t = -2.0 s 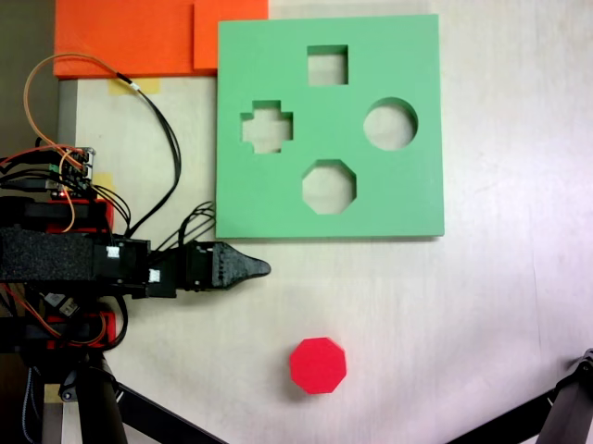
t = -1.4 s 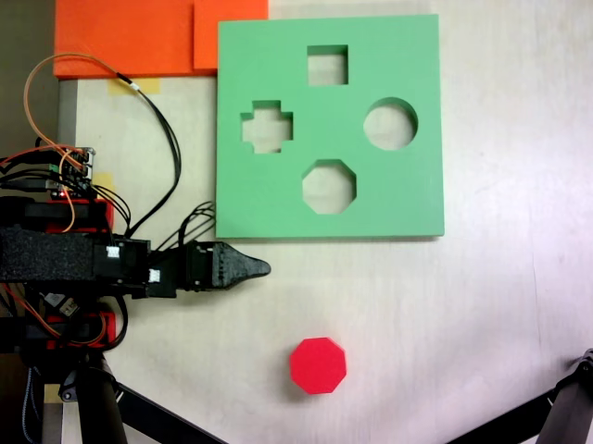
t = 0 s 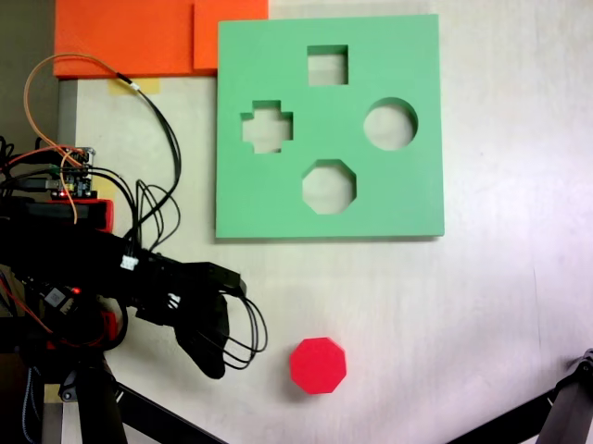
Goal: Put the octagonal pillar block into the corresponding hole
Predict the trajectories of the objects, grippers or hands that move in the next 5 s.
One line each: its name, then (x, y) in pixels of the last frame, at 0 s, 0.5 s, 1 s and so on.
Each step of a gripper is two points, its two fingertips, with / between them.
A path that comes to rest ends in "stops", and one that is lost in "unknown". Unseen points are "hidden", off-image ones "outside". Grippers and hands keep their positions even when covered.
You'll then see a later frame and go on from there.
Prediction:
red octagonal block: (318, 365) (318, 365) (318, 365) (318, 365) (322, 357) (314, 351) (301, 325) (290, 276) (315, 222) (321, 195) (325, 185)
gripper: (259, 349)/(203, 287) (324, 369)/(249, 295) (347, 373)/(274, 303) (349, 377)/(279, 308) (332, 364)/(283, 315) (319, 360)/(274, 312) (290, 347)/(248, 300) (291, 288)/(239, 251) (327, 236)/(270, 207) (337, 208)/(278, 184) (346, 196)/(288, 173)

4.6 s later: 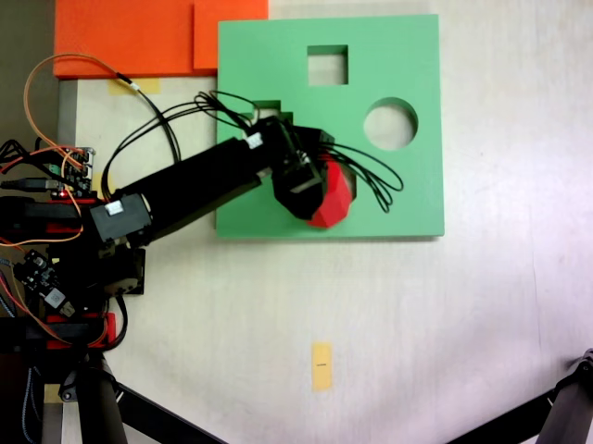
red octagonal block: (322, 191) (325, 184) (328, 178) (329, 176) (328, 176) (326, 175) (324, 177) (322, 180) (323, 180) (329, 181) (329, 181)
gripper: (337, 207)/(279, 183) (347, 195)/(289, 172) (351, 189)/(293, 167) (354, 189)/(296, 167) (352, 184)/(294, 164) (336, 181)/(276, 165) (331, 185)/(272, 169) (321, 190)/(261, 174) (323, 195)/(263, 177) (335, 202)/(277, 182) (336, 200)/(276, 180)

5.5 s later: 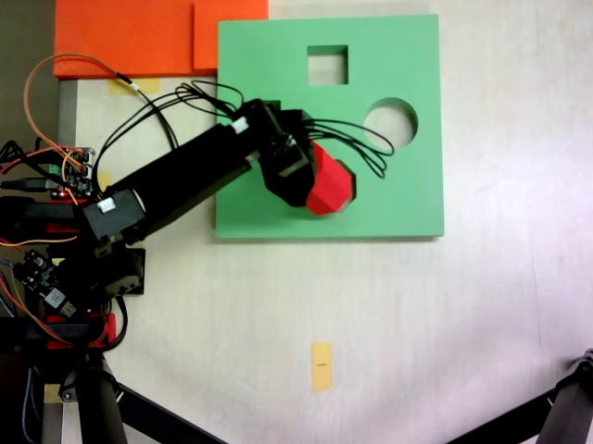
red octagonal block: (319, 177) (301, 169) (303, 176) (318, 186) (324, 189) (326, 186) stops
gripper: (325, 191)/(264, 173) (308, 185)/(247, 170) (312, 203)/(253, 184) (336, 212)/(278, 192) (346, 199)/(287, 181) (347, 186)/(288, 171) (349, 187)/(289, 174) (361, 191)/(267, 173) (316, 213)/(227, 201) (311, 264)/(259, 260) (265, 264)/(230, 266)

